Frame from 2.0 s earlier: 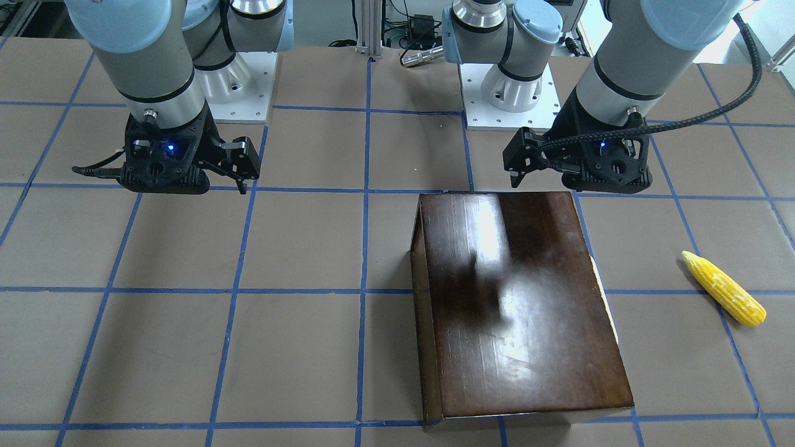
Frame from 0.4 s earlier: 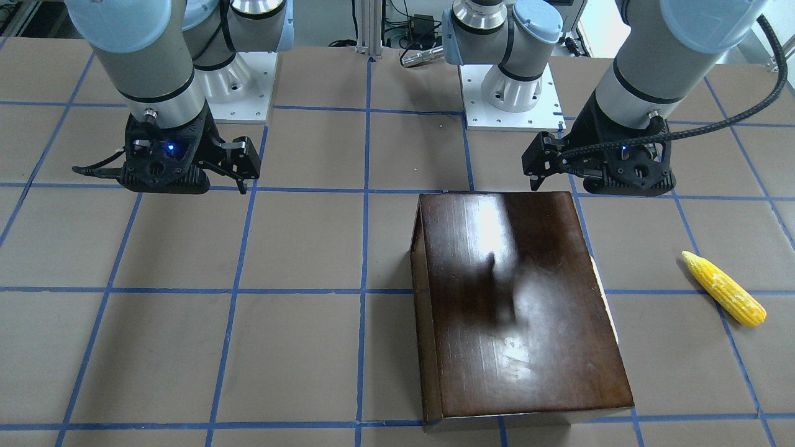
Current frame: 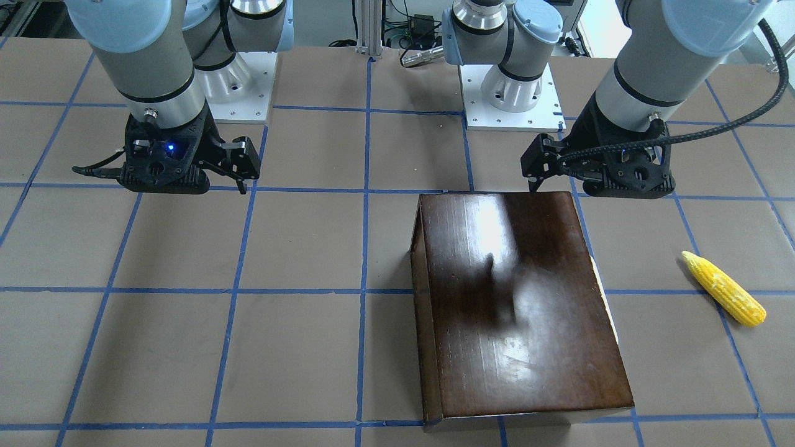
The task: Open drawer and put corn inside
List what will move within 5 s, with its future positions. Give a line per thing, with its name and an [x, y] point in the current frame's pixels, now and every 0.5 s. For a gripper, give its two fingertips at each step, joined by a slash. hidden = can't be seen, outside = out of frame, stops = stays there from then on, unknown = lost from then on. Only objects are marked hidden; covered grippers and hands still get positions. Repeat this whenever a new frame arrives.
wooden drawer: [528, 299] [528, 299] [528, 299] [528, 299] [528, 299] [528, 299] [528, 299] [528, 299] [528, 299] [531, 299] [544, 299]
robot's left gripper: [590, 191]/[531, 189] [609, 199]/[550, 199] [687, 211]/[629, 211] [709, 252]/[656, 247] [677, 284]/[631, 276] [656, 299]/[613, 289] [642, 304]/[601, 291] [631, 304]/[592, 292] [627, 309]/[588, 296] [631, 316]/[592, 303] [639, 316]/[601, 302]

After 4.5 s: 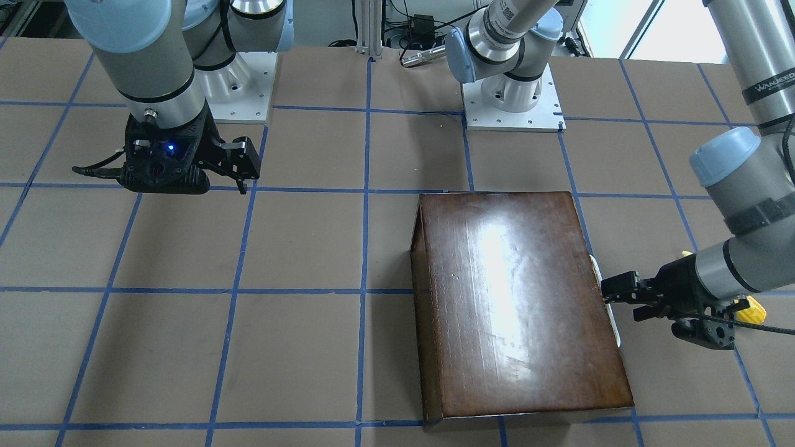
wooden drawer: [530, 299] [543, 299] [556, 299] [569, 299] [580, 299] [590, 299] [598, 299] [603, 299] stops
robot's left gripper: [630, 316]/[592, 303] [639, 316]/[600, 302] [653, 315]/[615, 300] [667, 313]/[629, 297] [678, 311]/[640, 295] [690, 312]/[652, 294] [697, 312]/[659, 294] [706, 307]/[667, 289] [760, 289]/[715, 279] [790, 277]/[749, 279] [783, 270]/[743, 280]

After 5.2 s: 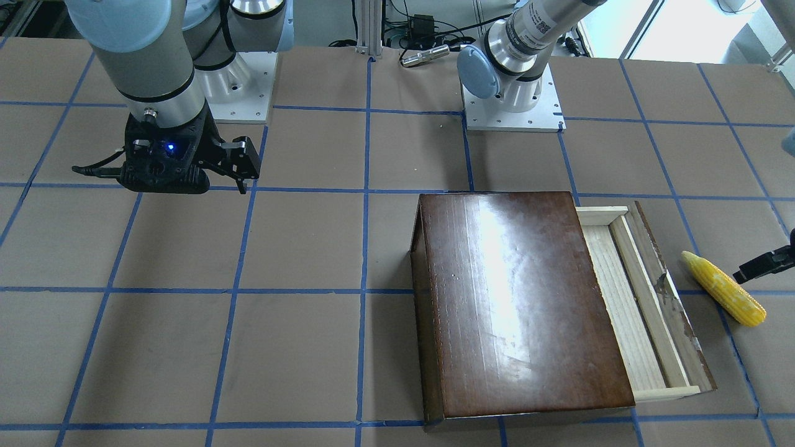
yellow corn cob: [725, 289] [725, 289] [726, 289] [726, 289] [727, 288] [738, 292] [752, 297] [742, 301] [685, 304] [663, 305] [641, 306]
robot's left gripper: [775, 268]/[737, 280] [760, 267]/[729, 284] [746, 276]/[718, 295] [739, 282]/[712, 300] [728, 289]/[715, 297] [747, 292]/[737, 297] [780, 300]/[768, 303] [748, 308]/[733, 308] [678, 307]/[663, 305] [646, 306]/[632, 305] [632, 310]/[620, 309]

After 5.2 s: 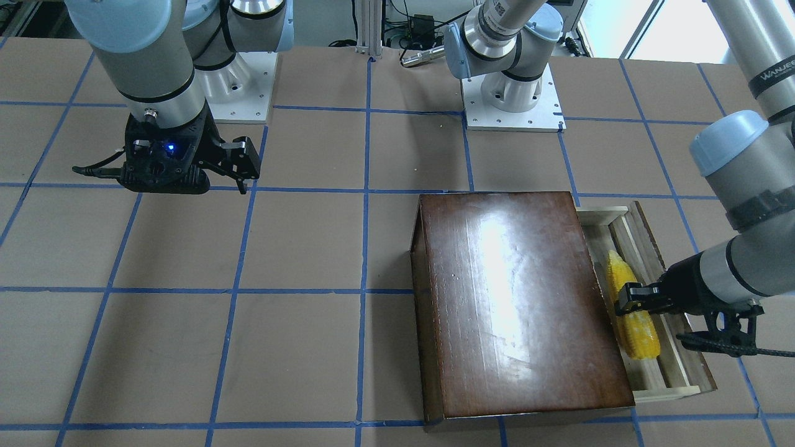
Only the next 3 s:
robot's left gripper: [632, 311]/[617, 310] [655, 308]/[609, 304] [687, 292]/[631, 287] [673, 261]/[612, 254] [619, 230]/[558, 225] [584, 202]/[526, 200] [566, 188]/[509, 187]

